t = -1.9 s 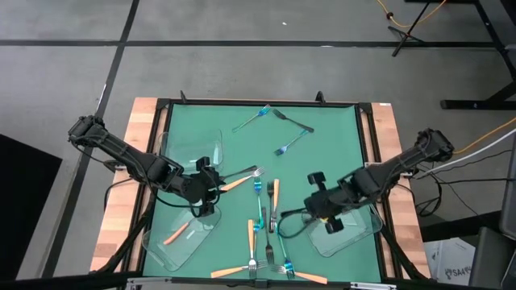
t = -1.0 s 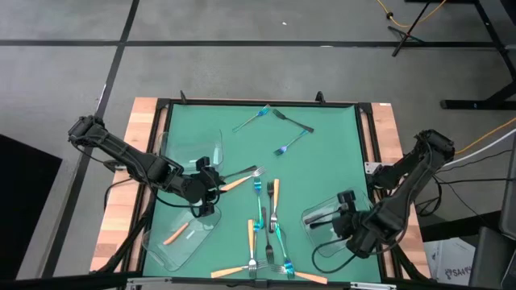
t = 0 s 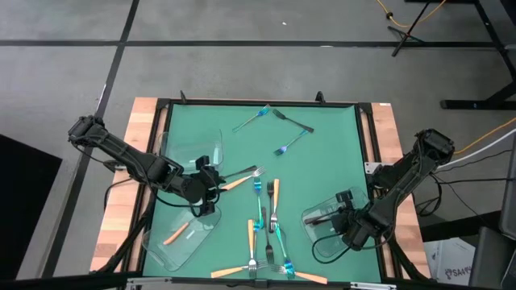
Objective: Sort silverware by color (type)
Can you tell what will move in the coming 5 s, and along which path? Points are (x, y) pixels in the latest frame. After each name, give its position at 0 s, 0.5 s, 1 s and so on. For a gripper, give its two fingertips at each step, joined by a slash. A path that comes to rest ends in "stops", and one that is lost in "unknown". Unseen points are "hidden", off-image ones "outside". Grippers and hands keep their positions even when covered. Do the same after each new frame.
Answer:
robot's left gripper: (227, 183)/(228, 190) (227, 183)/(228, 190) (227, 183)/(228, 190) (227, 183)/(228, 190) (227, 183)/(228, 190) (227, 183)/(228, 190) (230, 184)/(231, 191) (240, 179)/(241, 185) (249, 174)/(249, 181) (257, 161)/(257, 167) (259, 165)/(260, 171)
robot's right gripper: (338, 216)/(338, 216) (338, 216)/(338, 216) (338, 216)/(338, 216) (339, 216)/(339, 215) (340, 217)/(339, 213) (342, 220)/(340, 213) (344, 222)/(341, 214) (344, 221)/(341, 213) (345, 223)/(343, 215) (331, 218)/(328, 210) (320, 203)/(317, 194)

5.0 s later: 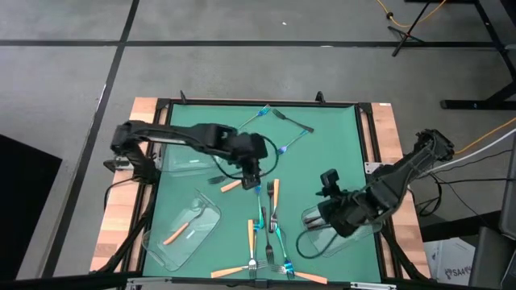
wooden-handled fork: (242, 180) (242, 180) (242, 180) (242, 180) (242, 181) (244, 181) (249, 177) (249, 181) (244, 203) (234, 229) (222, 240)
robot's left gripper: (259, 165)/(260, 171) (252, 176)/(254, 181) (249, 178)/(250, 184) (242, 179)/(243, 184) (242, 181)/(242, 183) (242, 180)/(243, 182) (250, 177)/(251, 179) (252, 179)/(253, 181) (248, 200)/(248, 203) (233, 230)/(234, 233) (220, 246)/(221, 249)
robot's right gripper: (320, 203)/(317, 194) (319, 201)/(316, 193) (318, 202)/(315, 193) (318, 202)/(315, 193) (318, 202)/(315, 193) (318, 202)/(315, 193) (318, 202)/(315, 193) (318, 202)/(315, 193) (318, 202)/(315, 193) (316, 203)/(313, 195) (305, 210)/(301, 202)

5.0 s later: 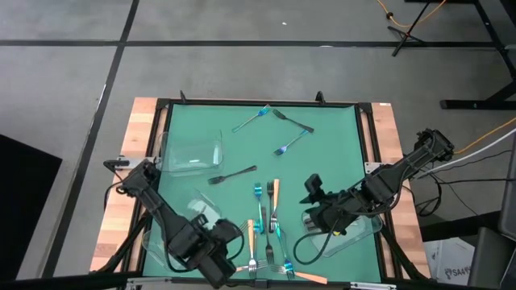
wooden-handled fork: (222, 240) (205, 237) hidden (186, 228) (186, 228) (187, 230) (190, 232) stops
robot's left gripper: (220, 246)/(221, 249) (203, 240)/(204, 243) (184, 224)/(185, 226) (183, 223)/(184, 225) (184, 223)/(185, 225) (183, 222)/(187, 227) (188, 228)/(192, 234) (195, 232)/(197, 239) (213, 217)/(213, 225) (230, 196)/(228, 204) (248, 192)/(247, 200)
robot's right gripper: (305, 210)/(301, 202) (303, 211)/(298, 205) (300, 209)/(295, 202) (289, 199)/(284, 191) (284, 189)/(280, 180) (284, 189)/(280, 181) (284, 189)/(280, 181) (284, 189)/(281, 180) (281, 182)/(281, 173) (283, 182)/(285, 174) (285, 183)/(287, 176)

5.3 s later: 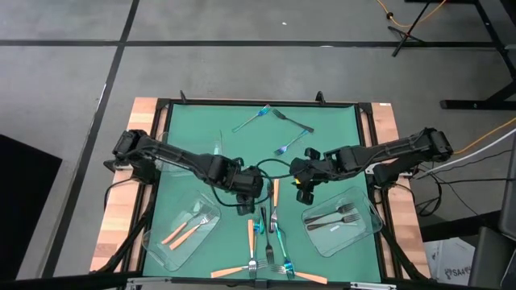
robot's left gripper: (250, 187)/(252, 194) (251, 191)/(256, 196) (256, 197)/(262, 200) (260, 203)/(266, 206) (260, 203)/(266, 205) (257, 200)/(263, 203) (257, 200)/(263, 203) (259, 198)/(262, 200) (262, 199)/(262, 199) (263, 199)/(263, 199) (262, 191)/(262, 191)

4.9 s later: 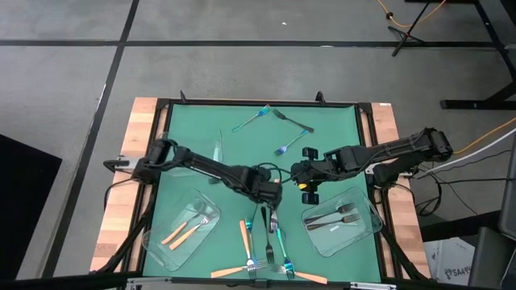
iridescent blue fork: (258, 203) (243, 179) (219, 153) (199, 144) (192, 147) (192, 155) (192, 159) stops
robot's left gripper: (263, 194)/(263, 194) (257, 169)/(257, 169) (227, 150)/(227, 150) (211, 136)/(211, 136) (202, 148)/(202, 148) (202, 155)/(202, 156) (200, 158)/(200, 158) (200, 159)/(200, 160) (200, 158)/(200, 161) (201, 156)/(200, 158) (209, 153)/(209, 155)
robot's right gripper: (296, 183)/(296, 175) (295, 183)/(295, 175) (293, 183)/(293, 175) (293, 184)/(293, 175) (293, 183)/(293, 175) (292, 184)/(293, 175) (292, 184)/(293, 175) (292, 183)/(293, 175) (292, 183)/(293, 175) (292, 183)/(293, 174) (290, 155)/(295, 149)

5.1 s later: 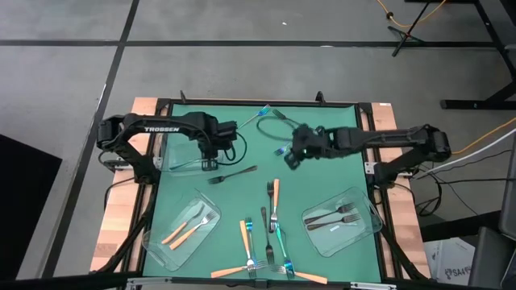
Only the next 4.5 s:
robot's left gripper: (213, 152)/(213, 155) (225, 154)/(225, 157) (229, 156)/(229, 159) (230, 156)/(230, 159) (231, 156)/(231, 159) (231, 156)/(231, 159) (231, 156)/(231, 159) (232, 157)/(232, 160) (232, 163)/(232, 167) (233, 170)/(233, 173)
robot's right gripper: (291, 148)/(297, 143) (295, 130)/(301, 128) (290, 134)/(297, 135) (286, 139)/(293, 140) (287, 141)/(293, 143) (287, 141)/(294, 143) (287, 144)/(294, 146) (289, 146)/(292, 147) (289, 148)/(290, 148) (290, 144)/(291, 143)

